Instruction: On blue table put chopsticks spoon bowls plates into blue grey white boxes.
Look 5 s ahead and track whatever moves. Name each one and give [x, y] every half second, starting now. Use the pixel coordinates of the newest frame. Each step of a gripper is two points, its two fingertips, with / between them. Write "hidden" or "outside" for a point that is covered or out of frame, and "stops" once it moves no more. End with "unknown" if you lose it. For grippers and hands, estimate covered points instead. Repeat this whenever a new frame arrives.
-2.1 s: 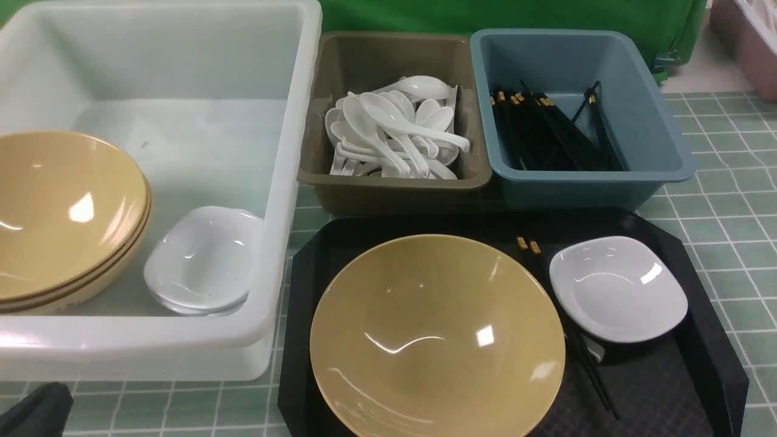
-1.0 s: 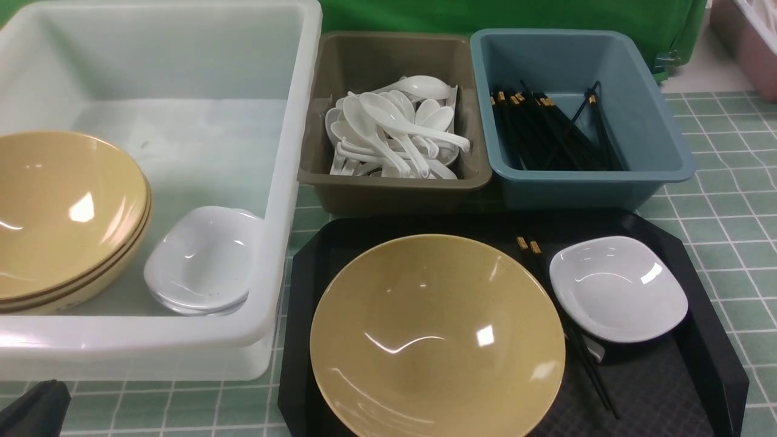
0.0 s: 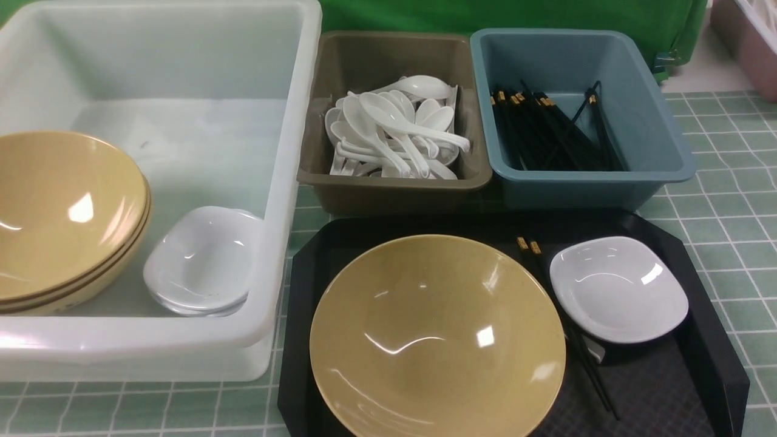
large yellow bowl: [437, 340] [437, 340] [437, 340] [437, 340] [438, 337] [452, 332] [427, 254] [245, 164] [24, 163] [20, 199] [28, 200]
robot's left gripper: outside outside [256, 245]/[256, 245] [370, 250]/[376, 254] [366, 247]/[394, 269] [385, 265]/[400, 276] [404, 201]/[405, 201] outside outside outside outside
robot's right gripper: outside outside [737, 367]/[742, 366] [669, 382]/[673, 379] stops

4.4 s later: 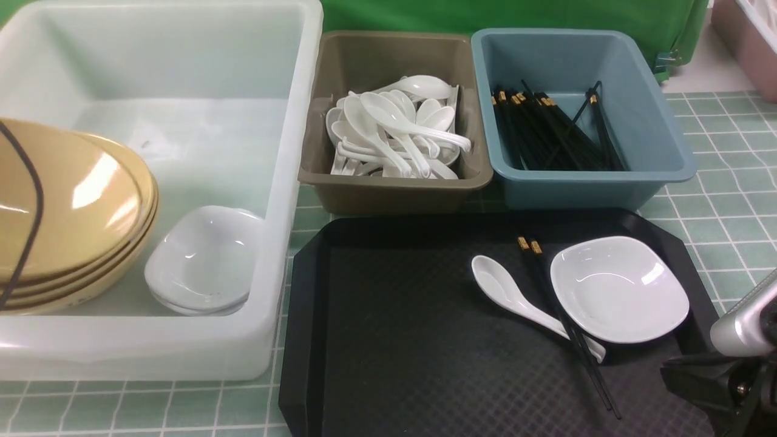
large yellow bowl: [19, 199] [27, 200] [34, 201] stops
white soup spoon: [533, 308] [533, 308] [533, 308] [533, 308] [532, 308] [524, 310] [512, 320] [518, 315] stops
black chopstick with gold band: [573, 324] [573, 324] [573, 324] [573, 324] [572, 324] [557, 325] [555, 310] [553, 175] [521, 116] [604, 129] [606, 131]
black chopstick with gold band: [563, 320] [563, 320] [563, 320] [563, 320] [562, 321] [547, 322] [534, 332] [544, 317] [550, 310] stops
robot's left gripper: outside outside [0, 173]/[0, 173] outside outside stops
robot's right gripper: [667, 377]/[673, 371] [666, 378]/[673, 372] [623, 381]/[648, 364] [602, 293]/[637, 287] [556, 349]/[589, 338] [567, 353]/[577, 349] [572, 347]/[578, 344] [563, 90]/[571, 88] [525, 104]/[541, 98] [560, 201]/[583, 186] [547, 311]/[572, 305]

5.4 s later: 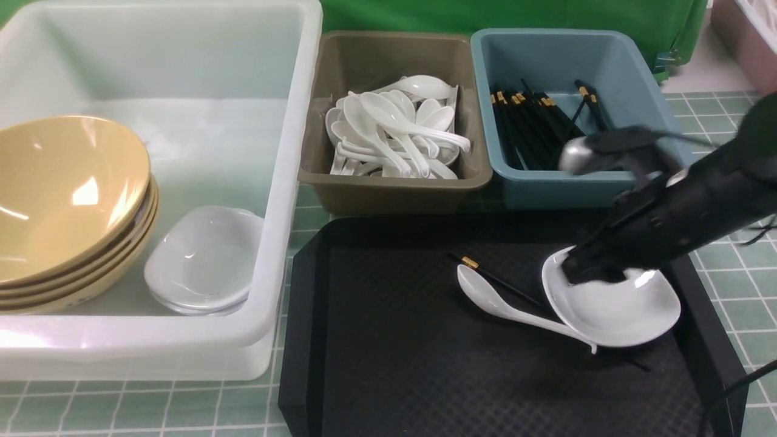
small white dish: [611, 295] [606, 293] [534, 270] [268, 153] [208, 190] [188, 220] [198, 249] [205, 254] stops
white soup spoon: [521, 312] [519, 314] [517, 318] [512, 324] [510, 326] [506, 330] stops
black chopstick with gold band: [549, 312] [548, 314] [544, 321] stops
robot's right gripper: [575, 268]/[600, 260] [623, 271]/[650, 267] [611, 278]/[622, 277] [347, 104]/[351, 104] [237, 172]/[243, 170] [229, 195]/[239, 192] [202, 200]/[240, 187] [216, 150]/[254, 130] [536, 227]/[553, 212] [536, 337]/[553, 324] [522, 377]/[538, 364]

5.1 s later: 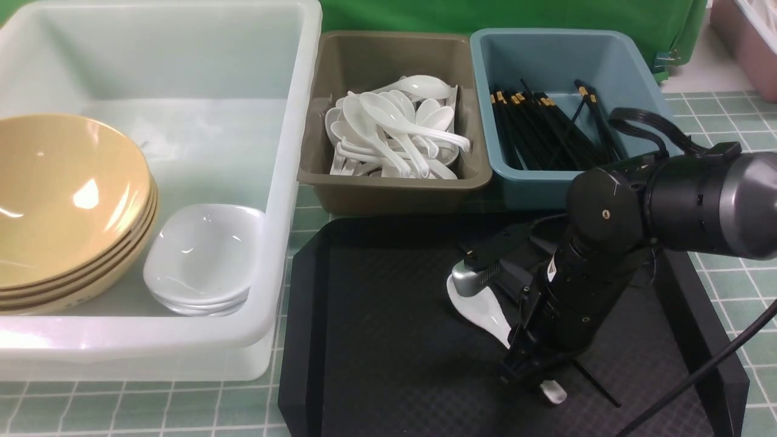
white soup spoon: [503, 333] [428, 172] [391, 87] [412, 117] [416, 123] stops
black chopstick with gold band: [540, 325] [540, 325] [540, 325] [540, 325] [525, 341] [514, 98] [539, 97] [552, 132] stops
robot's right gripper: [522, 380]/[537, 366] [490, 336]/[495, 331] [397, 113]/[405, 108] [484, 211]/[508, 196] [506, 321]/[515, 313] [458, 79]/[463, 74] [522, 95]/[542, 93] [620, 88]/[630, 83] [771, 235]/[776, 233] outside outside

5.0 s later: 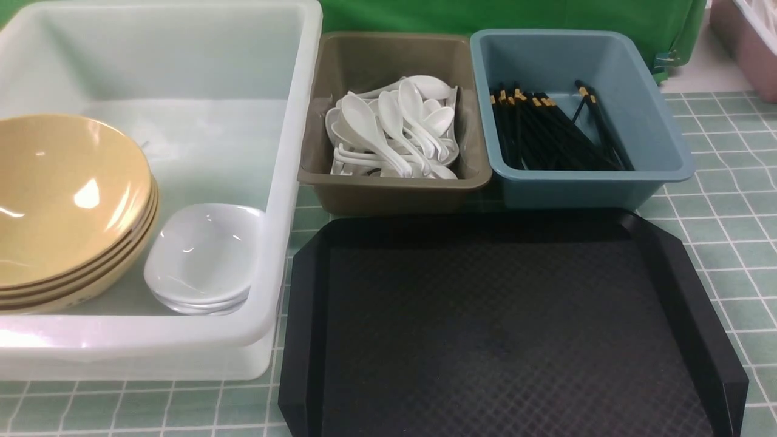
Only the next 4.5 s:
robot's left gripper: outside outside outside outside [61, 373]/[61, 373] [72, 394]/[72, 394] stops

